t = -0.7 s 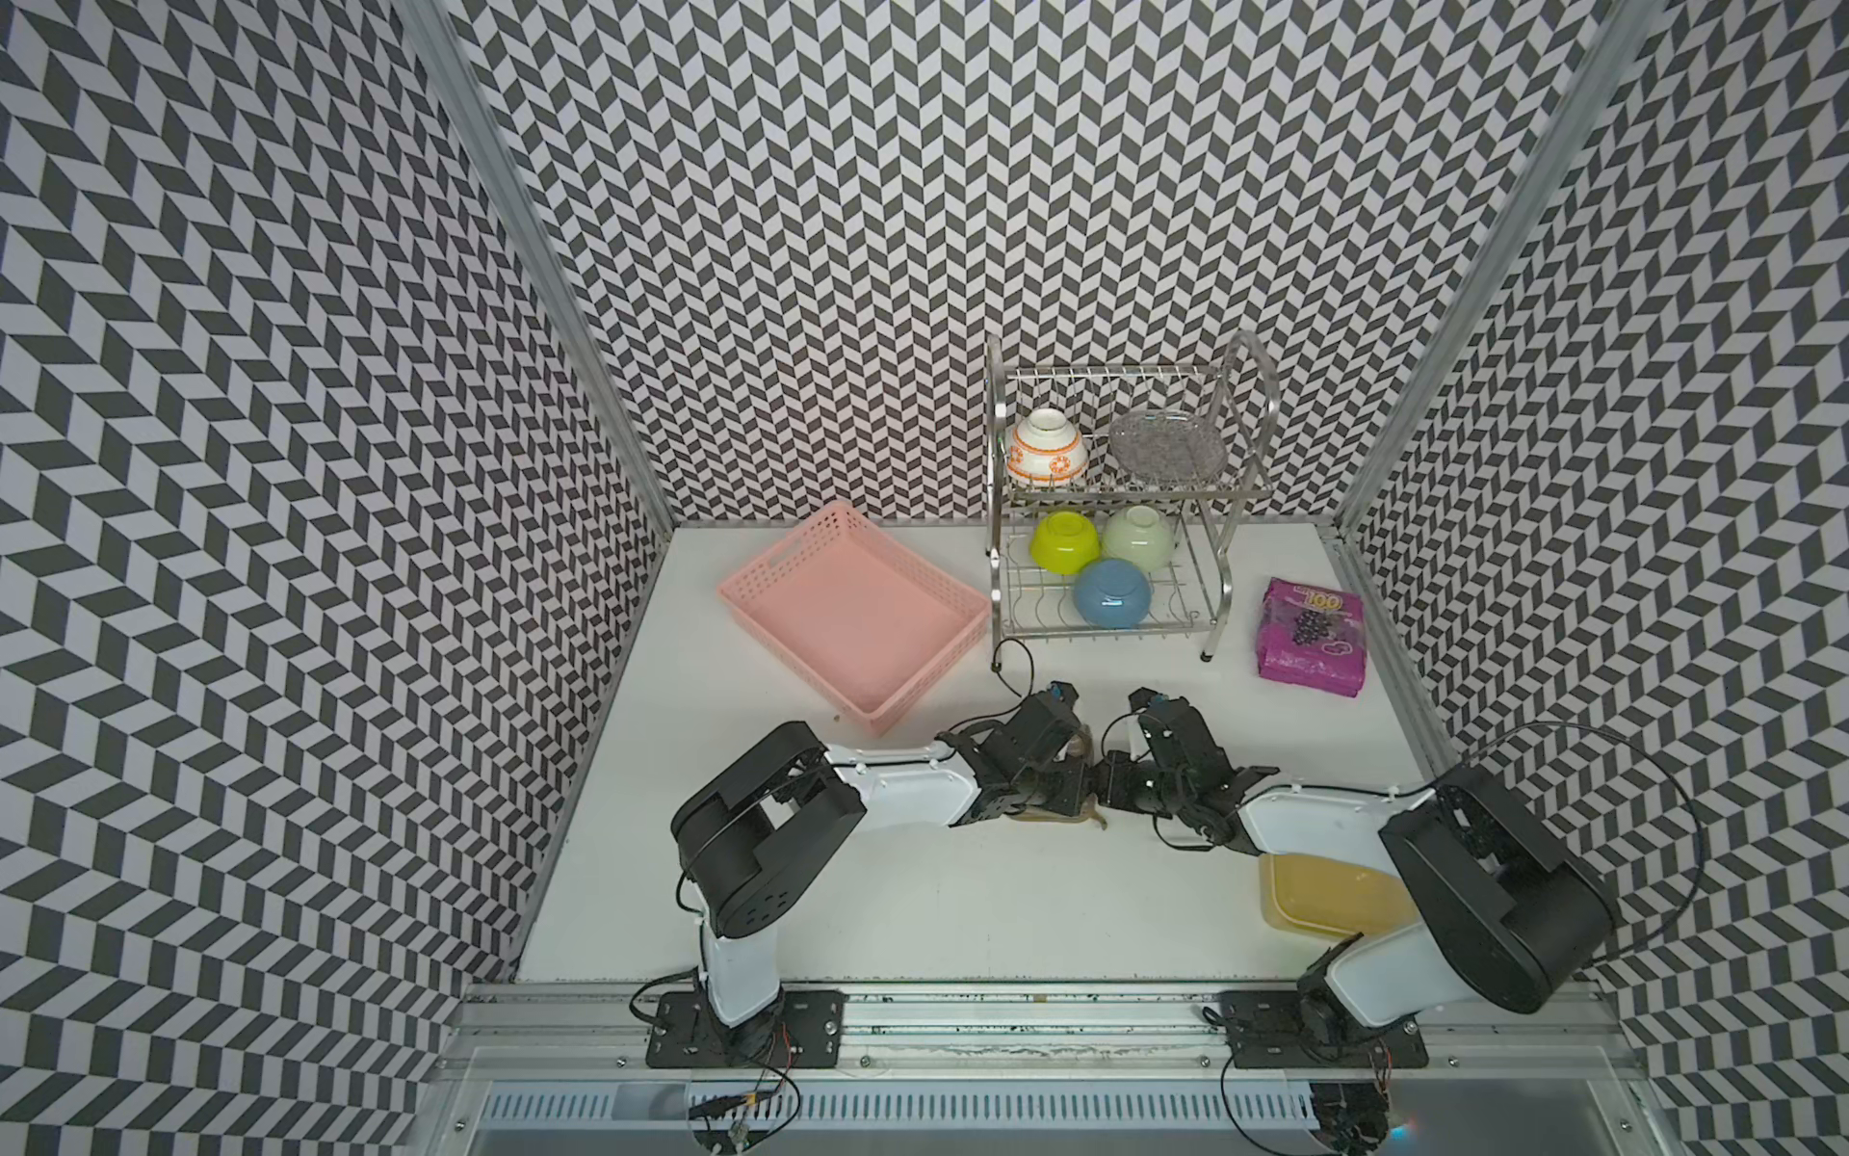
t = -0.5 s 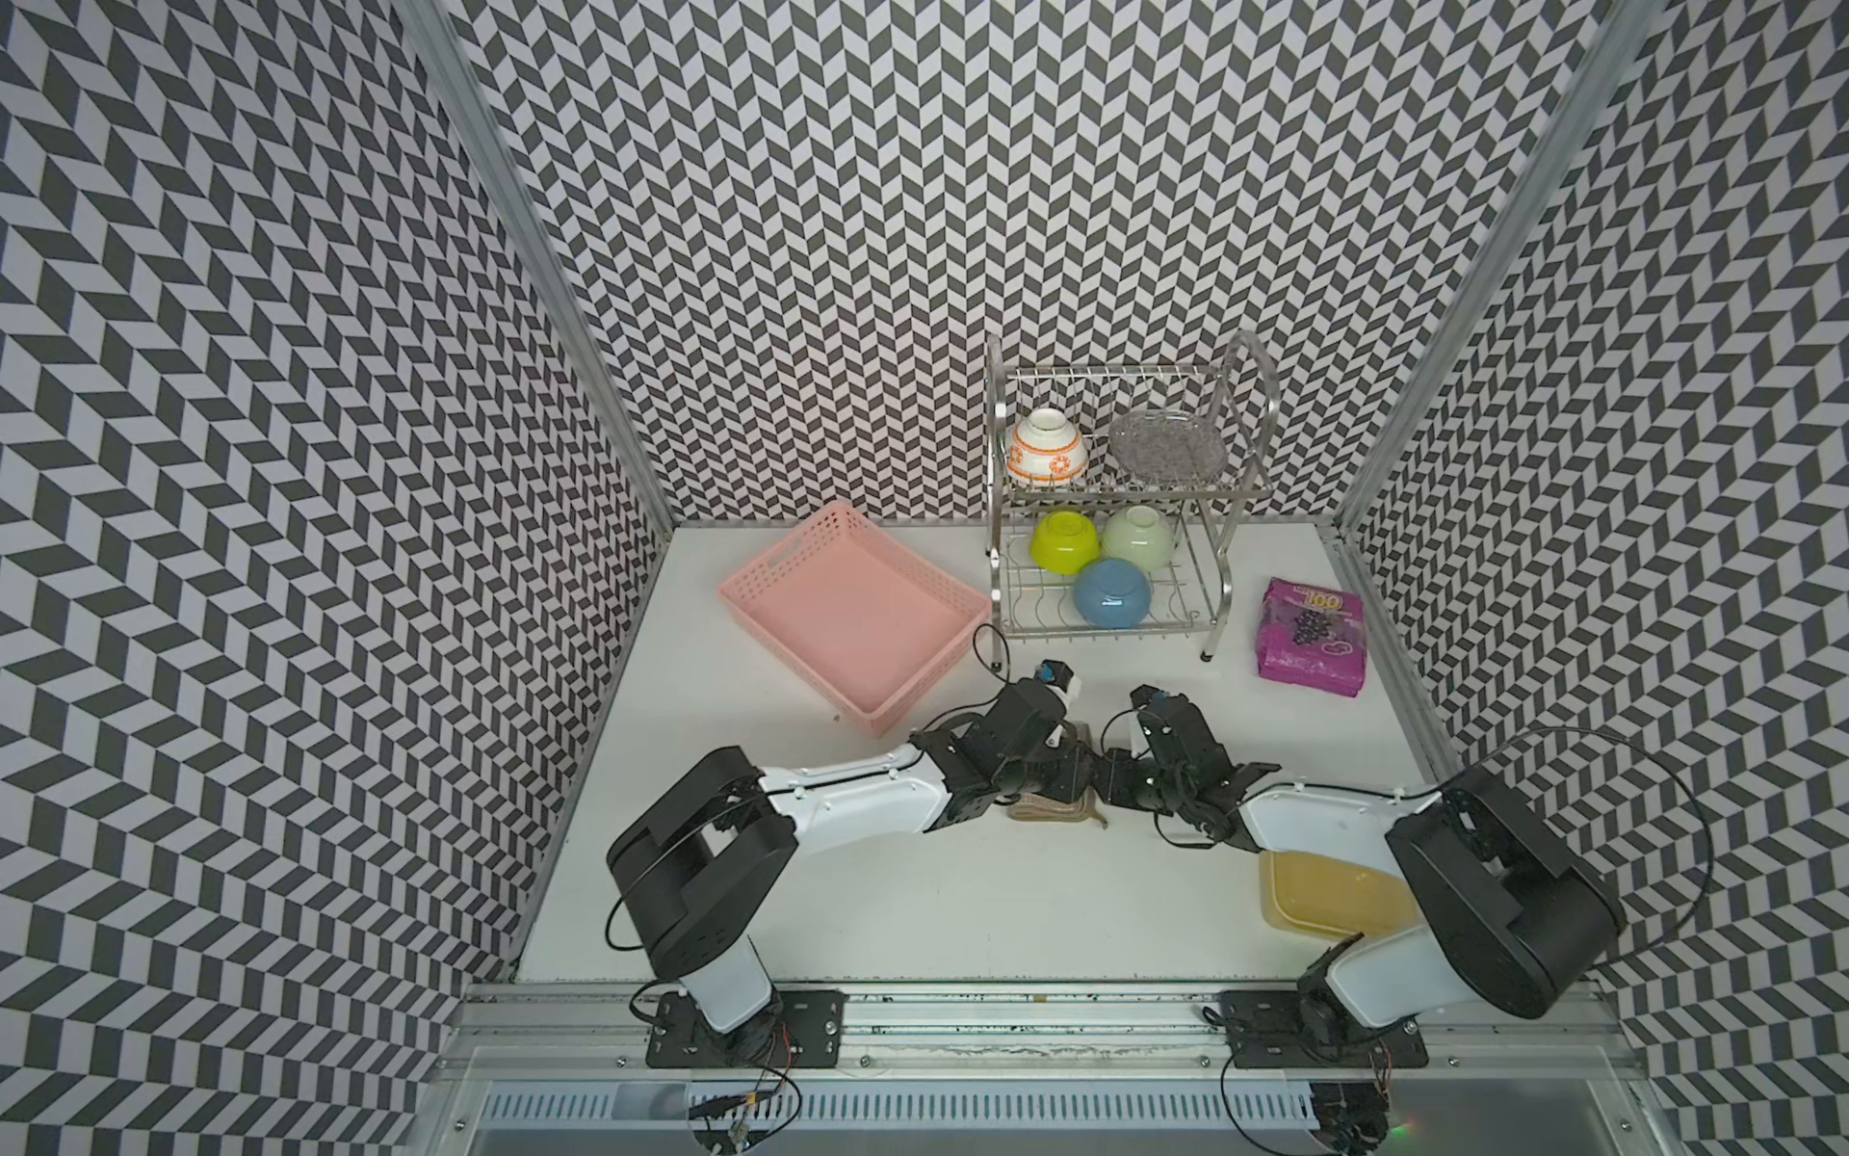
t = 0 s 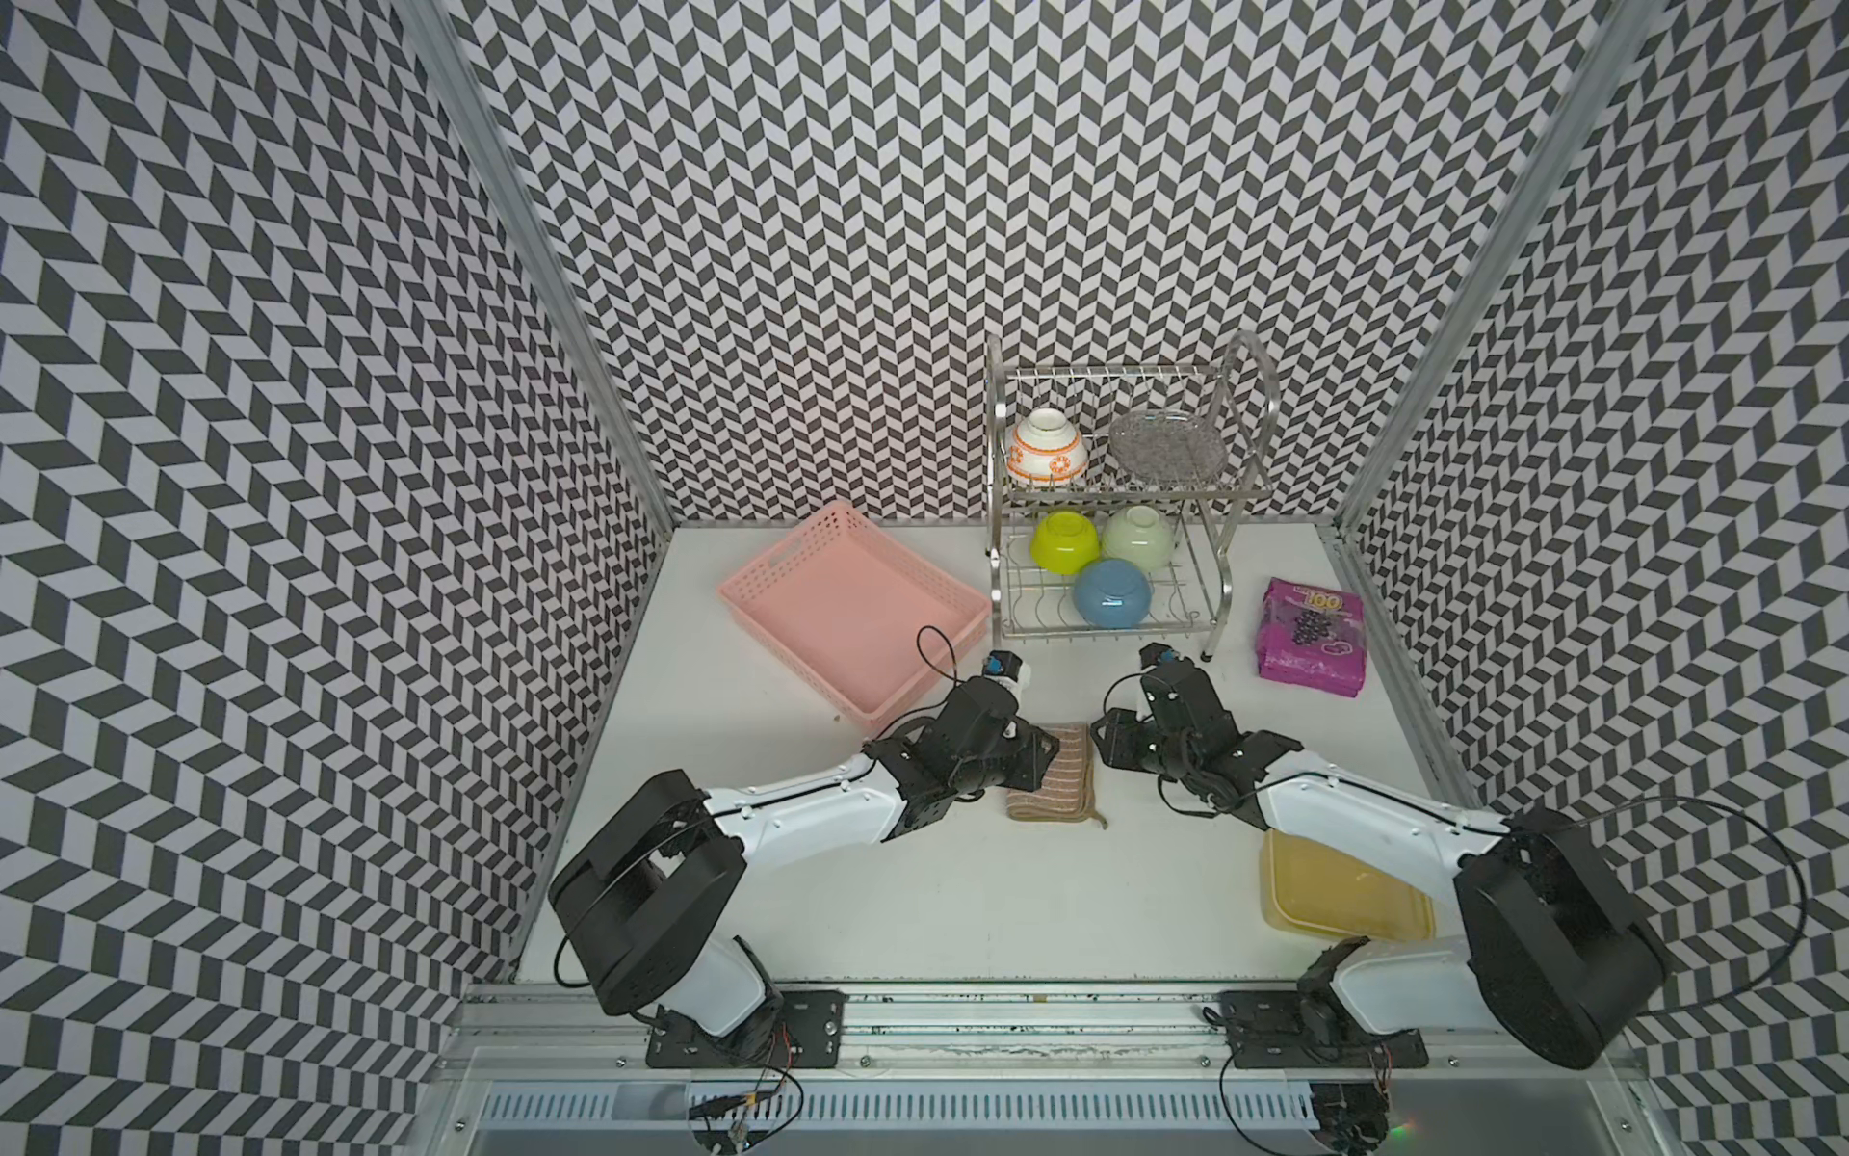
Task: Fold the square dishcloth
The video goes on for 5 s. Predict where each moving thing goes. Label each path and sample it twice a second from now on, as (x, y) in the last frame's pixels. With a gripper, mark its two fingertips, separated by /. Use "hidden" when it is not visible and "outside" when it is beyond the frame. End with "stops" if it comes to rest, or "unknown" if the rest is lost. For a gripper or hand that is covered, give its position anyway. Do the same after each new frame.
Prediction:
robot's left gripper: (1041, 745)/(1059, 747) (1036, 754)/(1049, 756) (1028, 761)/(1042, 762) (1040, 748)/(1055, 751) (1034, 788)/(1047, 790) (1030, 808)/(1042, 810) (1023, 799)/(1036, 801) (1029, 731)/(1040, 733) (1022, 738)/(1032, 739) (1016, 732)/(1033, 733) (995, 685)/(1047, 691)
robot's right gripper: (1092, 729)/(1113, 732) (1076, 734)/(1095, 736) (1081, 736)/(1092, 737) (1084, 723)/(1103, 723) (1076, 779)/(1087, 778) (1082, 801)/(1090, 800) (1084, 795)/(1095, 794) (1066, 734)/(1082, 733) (1072, 734)/(1084, 734) (1073, 730)/(1086, 730) (1082, 691)/(1116, 692)

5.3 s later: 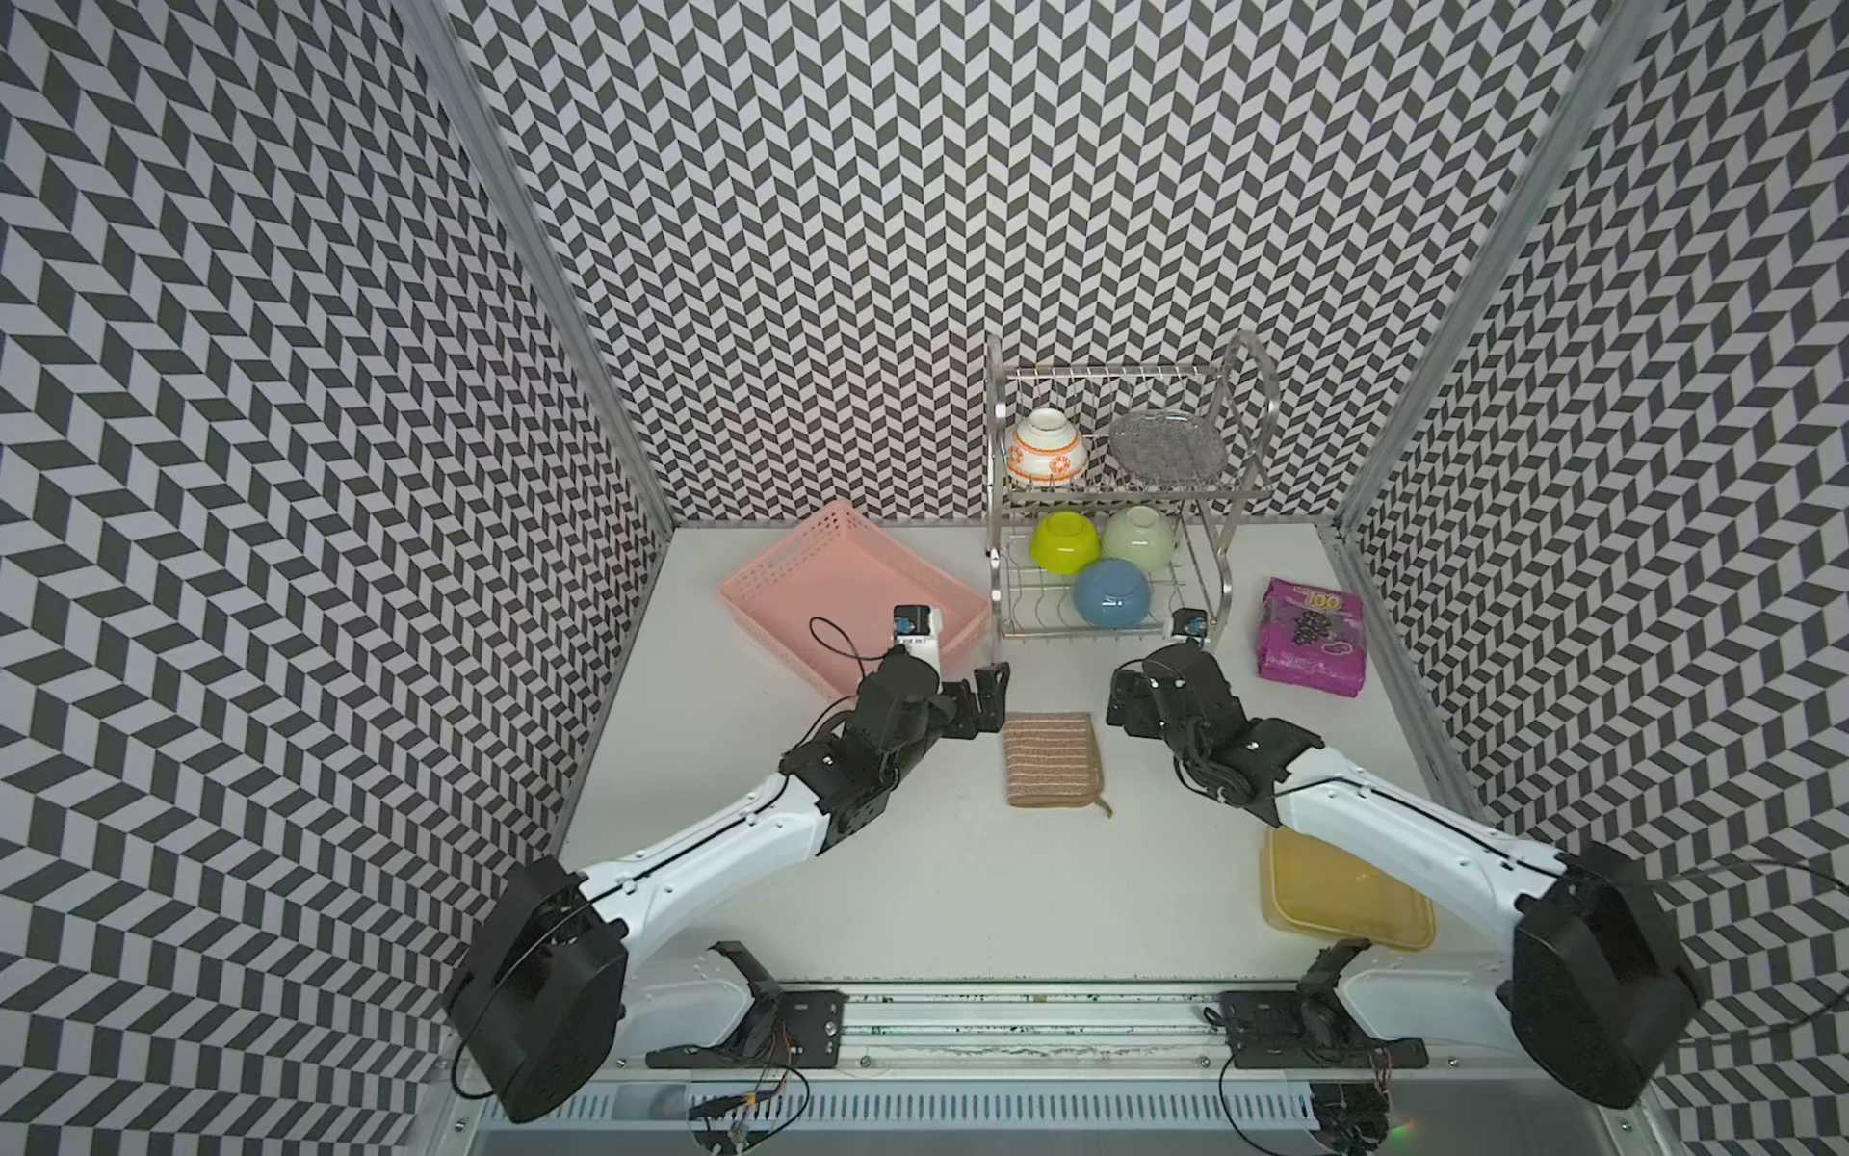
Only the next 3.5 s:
robot's left gripper: (933, 666)/(1003, 666) (794, 687)/(868, 665) (700, 698)/(773, 663) (694, 698)/(766, 673) (711, 688)/(786, 676) (751, 663)/(823, 669) stops
robot's right gripper: (1117, 677)/(1184, 685) (1209, 645)/(1287, 672) (1264, 668)/(1341, 700) (1272, 664)/(1346, 693) (1254, 667)/(1328, 684) (1225, 660)/(1297, 664) stops

